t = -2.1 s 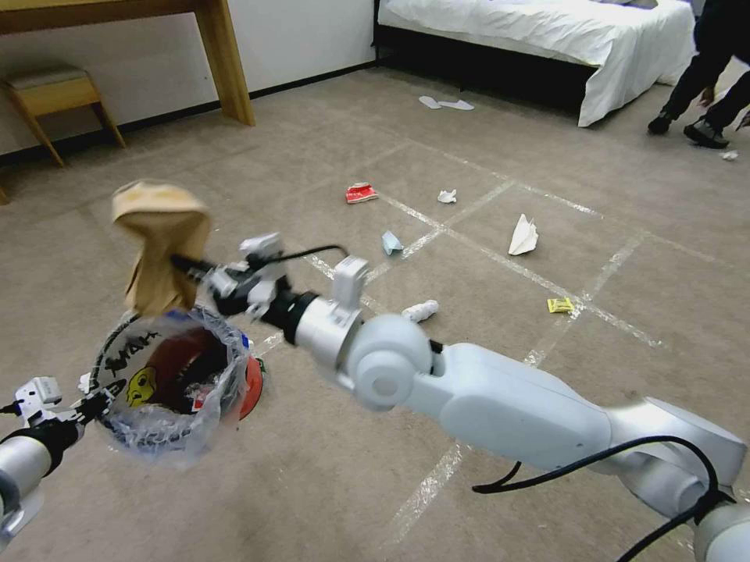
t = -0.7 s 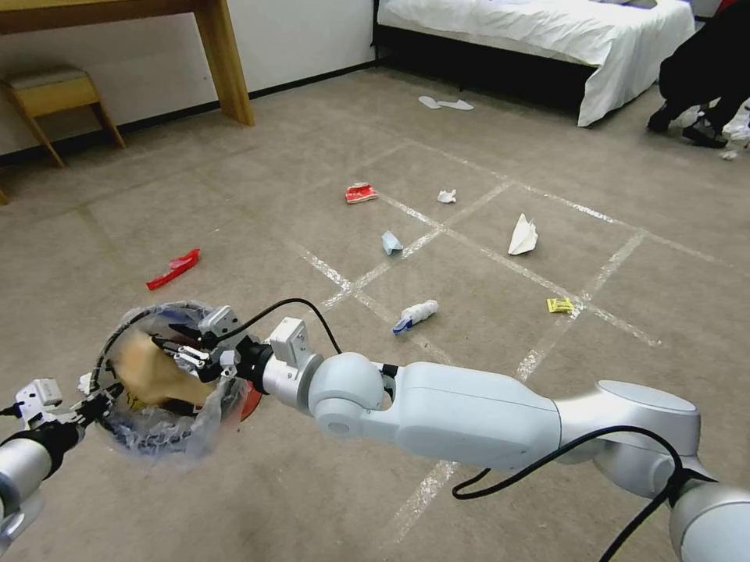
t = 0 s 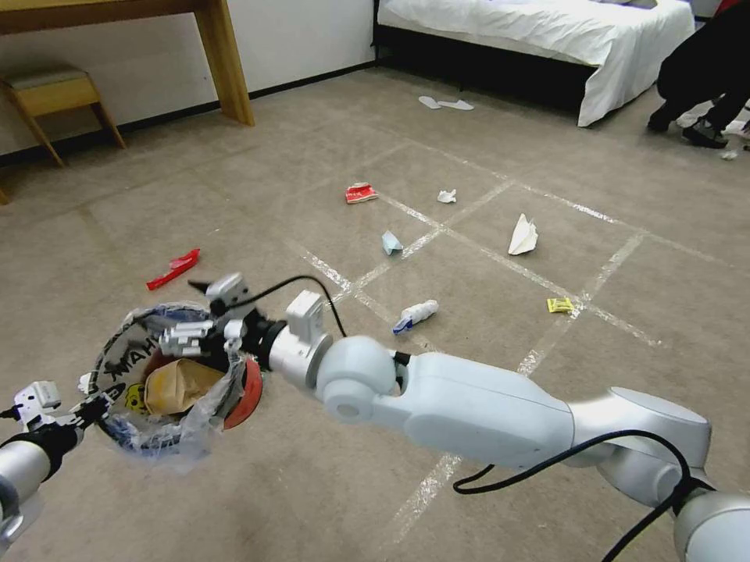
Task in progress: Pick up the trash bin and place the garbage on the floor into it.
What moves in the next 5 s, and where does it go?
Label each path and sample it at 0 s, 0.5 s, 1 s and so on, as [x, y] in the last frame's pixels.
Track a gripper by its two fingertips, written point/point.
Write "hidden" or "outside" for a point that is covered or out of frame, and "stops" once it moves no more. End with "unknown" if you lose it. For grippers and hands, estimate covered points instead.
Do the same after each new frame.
red trash bin with plastic liner: [173, 381] [169, 377] [162, 374] [158, 374] [155, 374] [151, 376] [145, 383] stops
brown paper bag: [183, 386] [178, 383] [171, 379] [168, 379] [165, 379] [163, 382] [156, 389] stops
white and blue plastic bag: [416, 315] hidden [416, 315] [416, 315] [416, 315] [416, 315] [416, 325] [417, 338] [419, 352] [421, 365] [422, 375]
light blue face mask: [391, 244] hidden [391, 244] [391, 244] [391, 244] [391, 244] [391, 250] [391, 258] [392, 267] [392, 276] [393, 282]
robot's left gripper: [122, 387]/[122, 387] [116, 384]/[116, 384] [109, 381]/[110, 380] [106, 378]/[106, 378] [102, 379]/[102, 379] [98, 385]/[99, 385] [89, 395]/[89, 395] stops
robot's right gripper: [195, 281]/[141, 316] [338, 141]/[289, 142] [589, 120]/[535, 114] [664, 267]/[599, 258] [640, 297]/[577, 289] [625, 297]/[564, 290] [618, 292]/[558, 285] [613, 292]/[554, 285] [607, 291]/[549, 284] stops

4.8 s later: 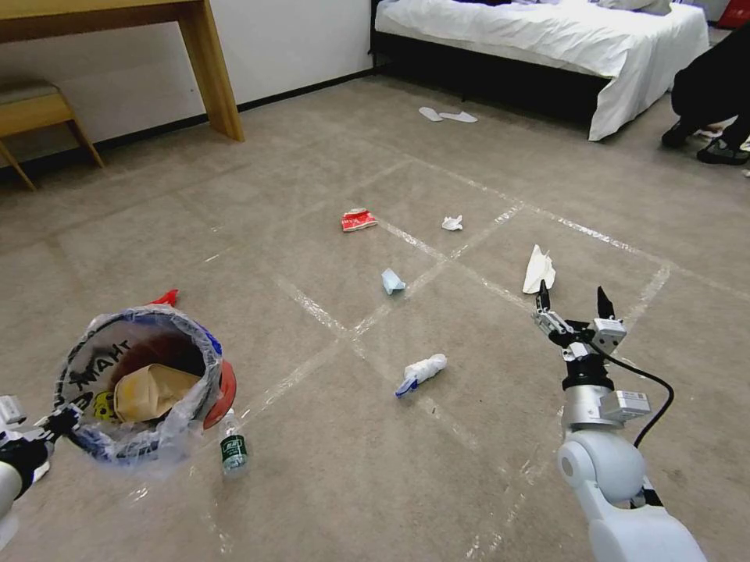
red trash bin with plastic liner: [144, 386] [142, 388] [144, 389] [144, 395] [143, 402] [144, 405] [145, 406] [146, 406] [149, 403] [154, 393] [160, 382]
brown paper bag: [154, 392] [153, 394] [154, 395] [154, 401] [153, 409] [153, 411] [155, 412] [156, 412] [159, 409] [164, 399] [169, 389]
white and blue plastic bag: [422, 374] [423, 380] [423, 387] [423, 389] [423, 389] [423, 389] [424, 389] [426, 388] [438, 370] [453, 285] [405, 214]
robot's left gripper: [89, 396]/[89, 396] [86, 397]/[86, 396] [86, 398]/[87, 398] [88, 404]/[88, 404] [87, 416]/[87, 416] [85, 419]/[86, 419] [88, 418]/[88, 418] [91, 418]/[92, 418] [94, 416]/[94, 416] [101, 404]/[101, 403] [107, 392]/[108, 392]
robot's right gripper: [602, 290]/[545, 283] [603, 290]/[546, 283] [586, 297]/[532, 286] [459, 385]/[419, 368] [444, 393]/[409, 375] [430, 395]/[397, 378] [418, 393]/[399, 384] [416, 398]/[416, 398] [434, 387]/[433, 386] [439, 284]/[438, 284] [375, 222]/[375, 222]

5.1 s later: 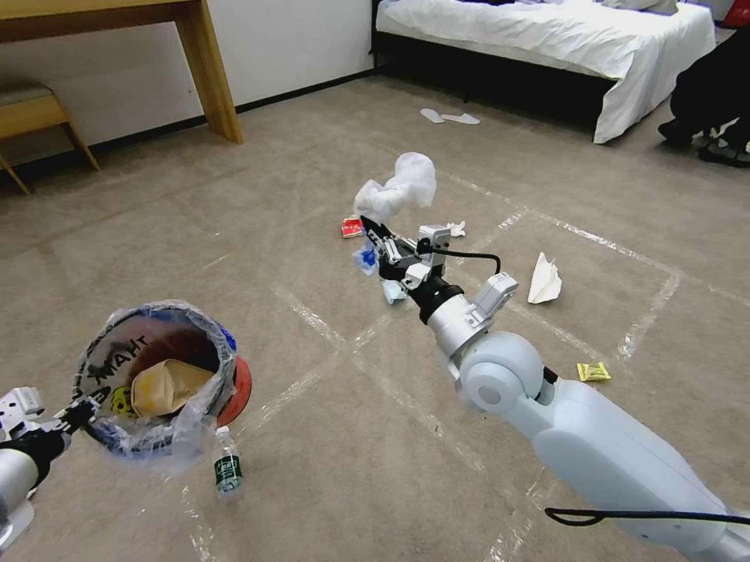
red trash bin with plastic liner: [161, 381] [175, 372] [182, 352] [182, 360] [183, 368] [184, 376] [184, 380] stops
brown paper bag: [170, 388] [184, 378] [187, 358] [189, 367] [191, 375] [190, 382] [190, 386] stops
white and blue plastic bag: [393, 204] [364, 207] [332, 217] [325, 218] [301, 226] [222, 259] [193, 283] [165, 307] [172, 314] [177, 327] [187, 327]
robot's left gripper: [108, 390]/[108, 390] [119, 387]/[119, 387] [132, 354]/[132, 354] [129, 367]/[129, 367] [132, 373]/[132, 372] [130, 384]/[131, 383] [129, 392]/[129, 391] [133, 389]/[134, 389] stops
robot's right gripper: [366, 218]/[365, 218] [337, 226]/[337, 226] [302, 237]/[302, 237] [306, 234]/[305, 234] [280, 243]/[280, 243] [183, 286]/[183, 286] [125, 332]/[125, 332] [152, 341]/[152, 341] [160, 345]/[160, 345] [166, 359]/[166, 359] [173, 353]/[151, 380]

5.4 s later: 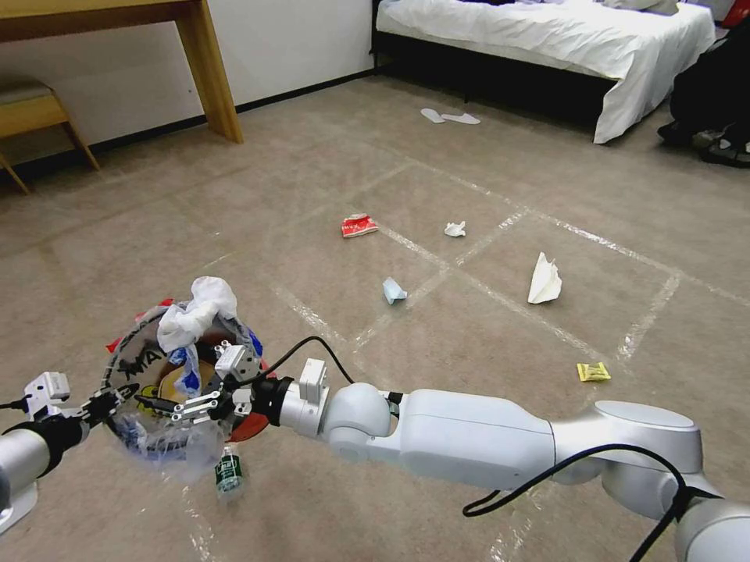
red trash bin with plastic liner: [186, 382] [186, 379] [186, 378] [191, 373] [187, 375] [172, 377] [151, 379] [145, 381] [147, 385] stops
brown paper bag: [191, 389] [190, 386] [189, 386] [191, 384] [187, 385] [173, 385] [157, 382] [153, 381] [156, 385] stops
white and blue plastic bag: [195, 328] [185, 344] [192, 369] [206, 366] [204, 363] [195, 364] [185, 362] [184, 361] [188, 364] stops
light blue face mask: [394, 292] [394, 292] [394, 292] [394, 292] [394, 292] [394, 292] [394, 292] [394, 294] [393, 298] [393, 302] [394, 312]
robot's left gripper: [136, 388]/[136, 388] [133, 384]/[134, 384] [133, 382]/[133, 382] [138, 383]/[138, 382] [136, 381]/[136, 381] [120, 380]/[121, 380] [97, 383]/[98, 382] [83, 381]/[84, 381] [91, 390]/[91, 390] stops
robot's right gripper: [183, 345]/[144, 396] [173, 362]/[139, 406] [159, 399]/[125, 444] [154, 393]/[120, 439] [137, 294]/[89, 329] [350, 99]/[302, 93] [646, 150]/[582, 144] [687, 262]/[617, 250] [678, 272]/[608, 261] [665, 283]/[597, 274] [649, 287]/[584, 279]

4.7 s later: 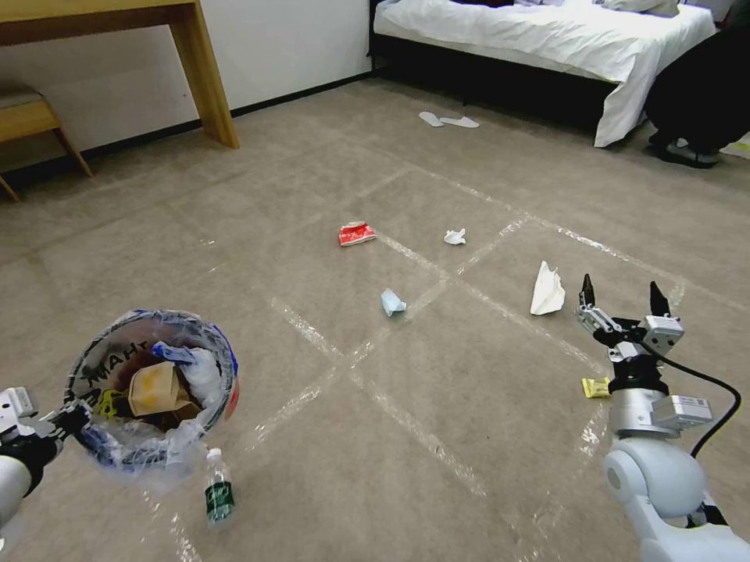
red trash bin with plastic liner: [151, 390] [149, 391] [146, 392] [145, 393] [144, 393] [143, 393] [143, 393] [142, 393] [140, 395] [138, 397] [136, 402]
brown paper bag: [161, 390] [158, 390] [155, 390] [154, 391] [153, 391] [152, 390] [151, 390] [151, 391] [149, 392] [148, 394] [148, 399]
white and blue plastic bag: [193, 369] [191, 368] [188, 368] [187, 369] [185, 368] [184, 367] [184, 366] [184, 366] [182, 368] [181, 370] [180, 376]
light blue face mask: [393, 303] [395, 319] [397, 335] [398, 351] [399, 370] [402, 390] [403, 398] [403, 401] [405, 409] stops
robot's left gripper: [97, 393]/[97, 393] [92, 393]/[93, 393] [91, 394]/[91, 394] [91, 395]/[91, 394] [89, 395]/[90, 395] [88, 395]/[88, 395] [88, 395]/[89, 395] [88, 395]/[88, 395] [85, 399]/[85, 399] [84, 401]/[84, 400] [82, 408]/[82, 408]
robot's right gripper: [658, 285]/[591, 276] [645, 287]/[581, 279] [640, 287]/[577, 279] [630, 285]/[568, 278] [622, 285]/[562, 278] [618, 284]/[558, 277] [611, 279]/[552, 272] [604, 277]/[547, 271] [584, 268]/[529, 263] [518, 329]/[470, 321] [481, 397]/[437, 401]

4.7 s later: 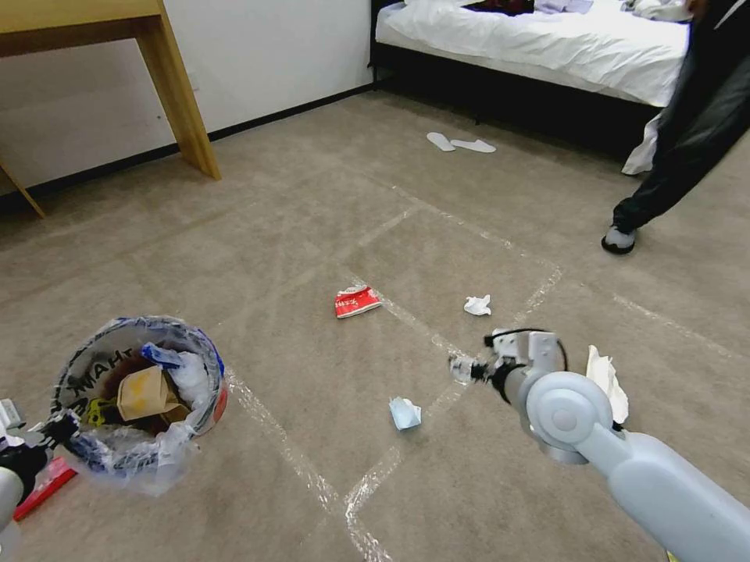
red trash bin with plastic liner: [138, 398] [135, 405] [129, 411] [127, 412] [130, 414] [131, 415] [131, 417] [129, 418] [132, 417] [141, 414] [148, 414]
brown paper bag: [149, 395] [146, 402] [139, 409] [138, 409] [142, 411] [143, 413] [142, 414] [141, 415] [143, 415] [152, 412] [157, 412]
white and blue plastic bag: [182, 371] [178, 378] [171, 383] [170, 384] [173, 385] [175, 387] [175, 387] [173, 390] [174, 389] [184, 387] [189, 388]
light blue face mask: [405, 413] [405, 413] [405, 413] [405, 413] [405, 413] [405, 413] [405, 413] [401, 407] [400, 379] [339, 310] [232, 329]
robot's left gripper: [84, 403]/[84, 402] [82, 410]/[82, 409] [72, 418]/[73, 418] [71, 420]/[71, 420] [76, 421]/[76, 421] [73, 426]/[73, 426] [74, 425]/[75, 425] [74, 427]/[74, 427] [76, 427]/[76, 426] [91, 423]/[91, 423] [96, 424]/[96, 424]
robot's right gripper: [495, 364]/[449, 361] [474, 406]/[431, 411] [440, 407]/[402, 419] [422, 408]/[386, 421] [421, 408]/[385, 422] [402, 406]/[367, 420] [411, 403]/[377, 417] [404, 409]/[389, 415] [405, 392]/[405, 392] [337, 282]/[337, 282] [220, 327]/[220, 327]

